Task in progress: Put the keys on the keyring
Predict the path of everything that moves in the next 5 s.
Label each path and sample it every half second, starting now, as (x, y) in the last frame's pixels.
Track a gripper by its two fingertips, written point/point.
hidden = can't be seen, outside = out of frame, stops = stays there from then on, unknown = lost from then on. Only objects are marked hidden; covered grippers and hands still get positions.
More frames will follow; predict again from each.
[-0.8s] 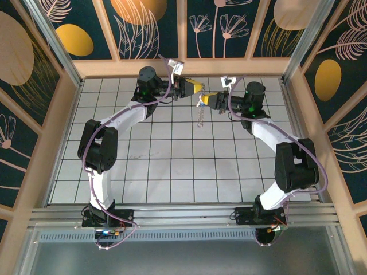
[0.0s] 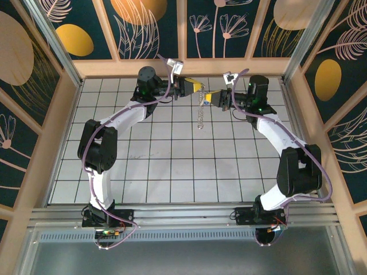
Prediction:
large metal keyring with small rings: (201, 108) (200, 108) (198, 104) (199, 104) (200, 108) (204, 106) (197, 103) (185, 99) (176, 111) (173, 121) (173, 124)
key with blue head: (206, 102) (205, 94) (208, 93) (208, 93) (206, 91) (207, 94) (202, 92) (192, 92) (183, 117) (178, 136) (173, 143)
robot's left gripper: (199, 85)/(199, 85) (199, 85)/(199, 85) (199, 85)/(199, 85) (199, 84)/(199, 85) (199, 84)/(199, 84) (194, 79)/(195, 81) (185, 78)/(187, 80) (178, 74)/(180, 75) (176, 76)/(179, 76) (176, 79)/(179, 79) (176, 78)/(178, 79)
robot's right gripper: (206, 96)/(206, 96) (206, 89)/(206, 89) (209, 88)/(209, 88) (208, 88)/(208, 88) (207, 87)/(207, 87) (207, 89)/(207, 89) (203, 87)/(203, 87) (191, 85)/(191, 85) (181, 121)/(181, 121) (177, 131)/(177, 131) (173, 140)/(175, 140)

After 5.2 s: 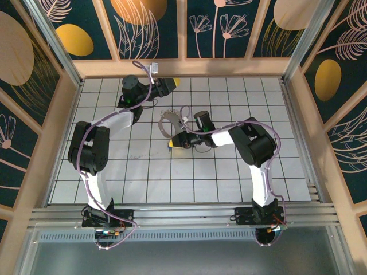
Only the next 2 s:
robot's left gripper: (176, 80)/(178, 80) (172, 83)/(176, 83) (144, 93)/(158, 95) (102, 120)/(124, 117) (99, 133)/(119, 130)
robot's right gripper: (170, 144)/(172, 145) (178, 135)/(182, 135) (223, 104)/(236, 106) (253, 113)/(272, 120) (252, 124)/(270, 128)

